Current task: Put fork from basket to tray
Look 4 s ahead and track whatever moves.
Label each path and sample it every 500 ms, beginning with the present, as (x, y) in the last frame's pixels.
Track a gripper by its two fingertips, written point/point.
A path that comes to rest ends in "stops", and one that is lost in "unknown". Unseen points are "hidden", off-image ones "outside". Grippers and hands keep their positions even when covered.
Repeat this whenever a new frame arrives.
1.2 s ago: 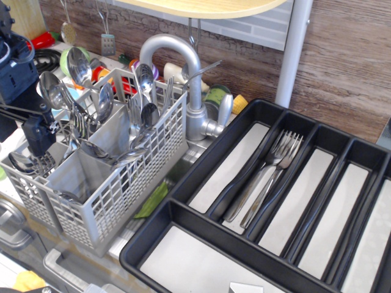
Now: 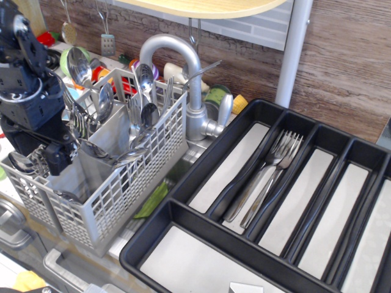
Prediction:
silver metal fork: (53, 184) (55, 169) (57, 154) (90, 137) (145, 119) (200, 106) (235, 118) (241, 144) (244, 155)
black robot gripper: (57, 173)/(29, 157) (60, 146)/(41, 136) (63, 118)/(53, 114) (97, 91)/(91, 90) (151, 63)/(145, 64) (207, 43)/(201, 44) (247, 65)/(241, 66) (252, 102)/(246, 104) (251, 115)/(246, 116)

